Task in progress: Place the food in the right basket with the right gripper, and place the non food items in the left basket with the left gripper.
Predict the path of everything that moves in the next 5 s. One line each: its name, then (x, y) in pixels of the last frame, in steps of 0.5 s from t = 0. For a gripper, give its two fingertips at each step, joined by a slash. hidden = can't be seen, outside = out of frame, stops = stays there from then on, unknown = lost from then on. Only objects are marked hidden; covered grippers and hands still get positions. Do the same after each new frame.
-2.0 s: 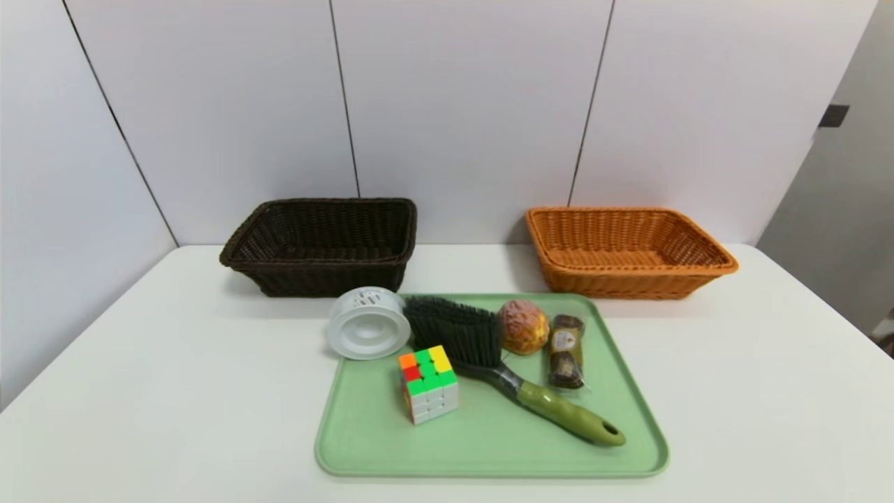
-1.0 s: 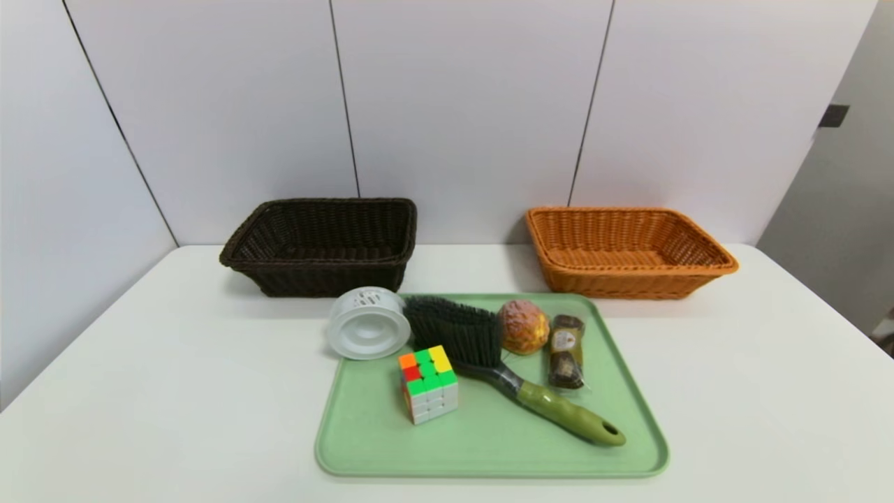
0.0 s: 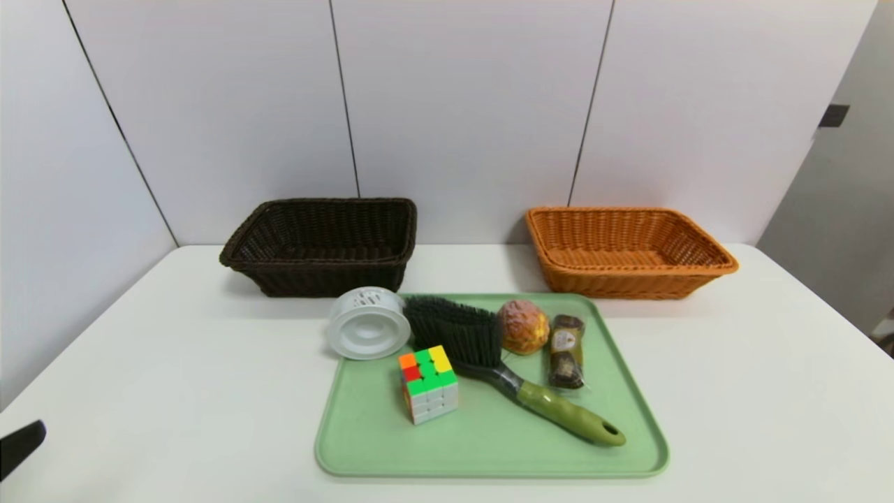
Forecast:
robot's left gripper: outside/(33, 431) (55, 310)/(142, 303) (130, 306)/(207, 300) (192, 270)/(261, 271) (237, 269)/(304, 278) (256, 277)/(322, 293) (282, 267)/(346, 287) (309, 252)/(355, 299) (341, 257)/(369, 310) (359, 271)/(379, 323) (365, 285)/(384, 336)
robot's right gripper: outside outside (813, 288)/outside (703, 219)/(767, 202) (657, 220)/(709, 194) (691, 260)/(731, 225) (701, 269)/(738, 235) (699, 283)/(732, 248) (698, 295)/(732, 259) (701, 298)/(735, 262) (707, 304)/(740, 266)

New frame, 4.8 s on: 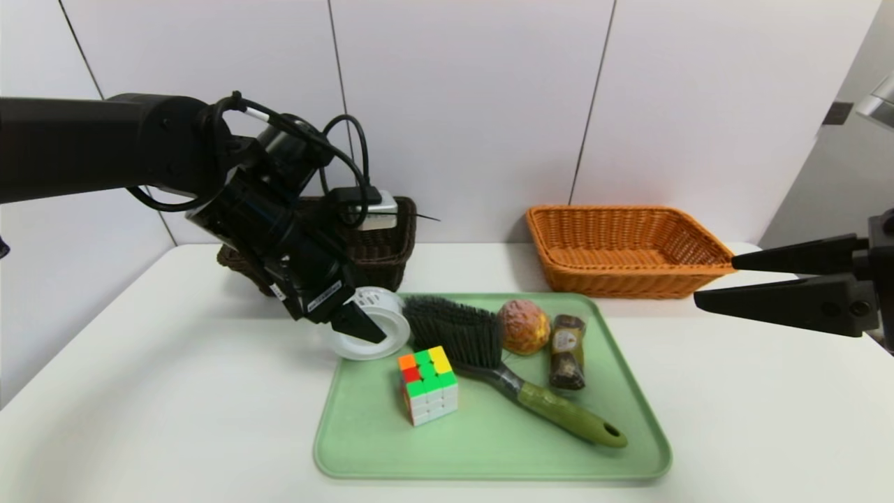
white round plastic container: (367, 323) (367, 323) (363, 312) (358, 300) (346, 279) (300, 217) (273, 193) (274, 212) (276, 231) (275, 239) (275, 240)
robot's left gripper: (364, 282)/(383, 333) (367, 290)/(385, 341) (370, 302)/(383, 335) (370, 305)/(376, 320) (351, 270)/(357, 286) (289, 190)/(301, 203) (262, 180)/(278, 184) (266, 213)/(281, 215) (265, 217)/(297, 221) (251, 199)/(296, 205) (229, 151)/(285, 156)
robot's right gripper: (704, 302)/(737, 265) (710, 307)/(742, 268) (716, 312)/(748, 272) (719, 311)/(750, 272) (718, 311)/(748, 272) (716, 311)/(748, 272) (714, 312)/(746, 274) (716, 313)/(748, 276) (718, 316)/(749, 278) (722, 318)/(752, 279) (727, 318)/(756, 278)

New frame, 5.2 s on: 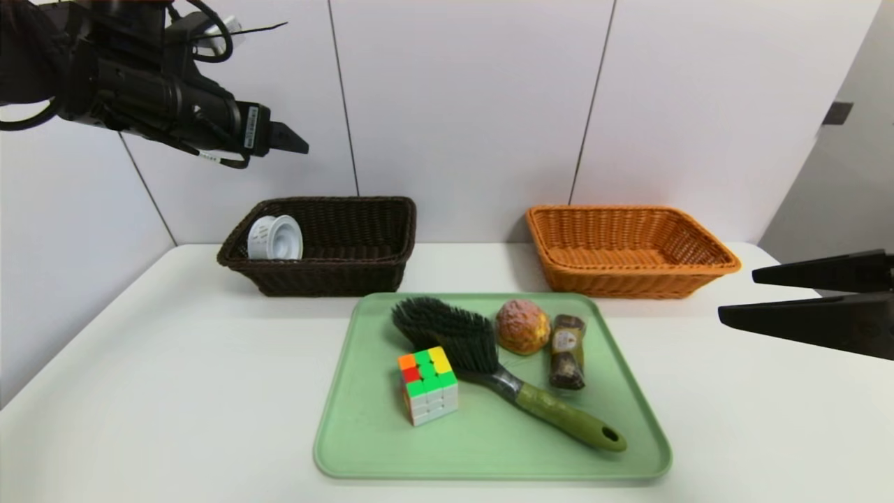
Rubik's cube: (429, 384) (429, 384) (429, 384) (429, 384) (429, 384) (429, 384) (429, 384) (429, 384) (425, 381) (411, 365) (370, 291)
robot's left gripper: (241, 141)/(300, 147) (302, 173)/(363, 190) (359, 256)/(417, 303) (382, 311)/(424, 386) (404, 335)/(440, 408) (409, 353)/(445, 421) (415, 353)/(451, 418) (419, 356)/(454, 419) (425, 370)/(445, 406) (415, 360)/(434, 395) (359, 286)/(383, 320)
robot's right gripper: (728, 318)/(758, 279) (737, 315)/(766, 277) (740, 315)/(768, 278) (738, 318)/(767, 281) (736, 329)/(767, 292) (736, 333)/(767, 296) (741, 335)/(773, 299) stops

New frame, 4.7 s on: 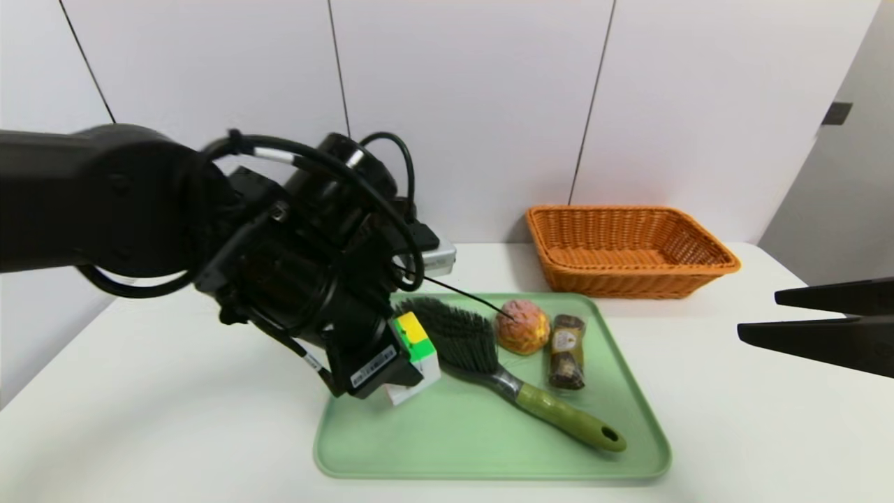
Rubik's cube: (405, 358) (339, 233) (316, 199) (320, 213) (332, 234) (341, 246) stops
robot's left gripper: (402, 341)/(423, 378) (320, 212)/(348, 238) (296, 167)/(325, 182) (308, 204)/(335, 213) (320, 226)/(346, 234) (324, 237)/(355, 245) (315, 224)/(357, 236) (292, 165)/(345, 179) (339, 143)/(401, 167) (441, 200)/(501, 253) (499, 242)/(556, 318)
robot's right gripper: (748, 334)/(780, 299) (746, 334)/(779, 299) (746, 334)/(780, 299) (752, 339)/(785, 303) (750, 344)/(783, 308) (743, 345)/(778, 310) (742, 345)/(776, 311) (745, 344)/(779, 309) (746, 343)/(782, 309) (776, 343)/(810, 311) (818, 391)/(845, 345)

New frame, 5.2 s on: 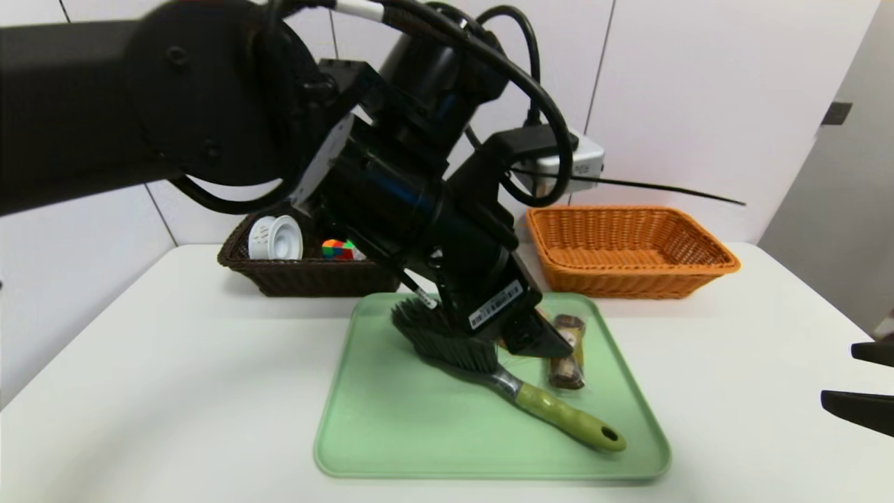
robot's left gripper: (521, 266)/(570, 348) (531, 315)/(561, 400) (532, 346)/(559, 432) (552, 366)/(574, 456) (559, 378)/(580, 465) (546, 378)/(566, 459) (539, 374)/(559, 453) (540, 369)/(560, 446) (541, 371)/(562, 448) (545, 374)/(566, 452) (550, 388)/(563, 438)
robot's right gripper: (832, 402)/(858, 353) (836, 405)/(866, 360) (830, 415)/(862, 371) (836, 418)/(867, 377) (837, 426)/(868, 384) (835, 428)/(868, 387) (830, 429)/(864, 389) stops

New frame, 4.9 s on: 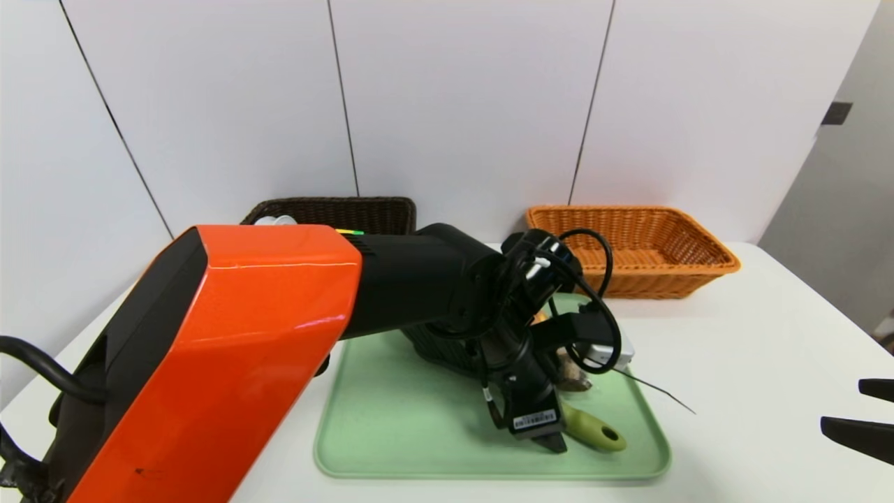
green-handled brush: (496, 370) (466, 399) (462, 398) (452, 385) (442, 361) (438, 321) (425, 275) (396, 221) (349, 154) (341, 150) (335, 155)
robot's left gripper: (550, 386)/(564, 441) (554, 405)/(558, 420) (554, 401)/(558, 415) (547, 383)/(551, 399) (531, 341)/(535, 356) (507, 287)/(512, 302) (479, 229)/(486, 244) (435, 150)/(445, 163) (354, 66)/(366, 74) (320, 62)/(332, 65) (312, 89)/(323, 87)
robot's right gripper: (827, 429)/(862, 389) (827, 429)/(862, 390) (826, 429)/(860, 389) (826, 428)/(860, 388) (826, 429)/(861, 389) (827, 432)/(861, 392) (821, 428)/(856, 388) (816, 429)/(848, 389) (804, 431)/(839, 392) (800, 432)/(835, 394) (796, 443)/(833, 404)

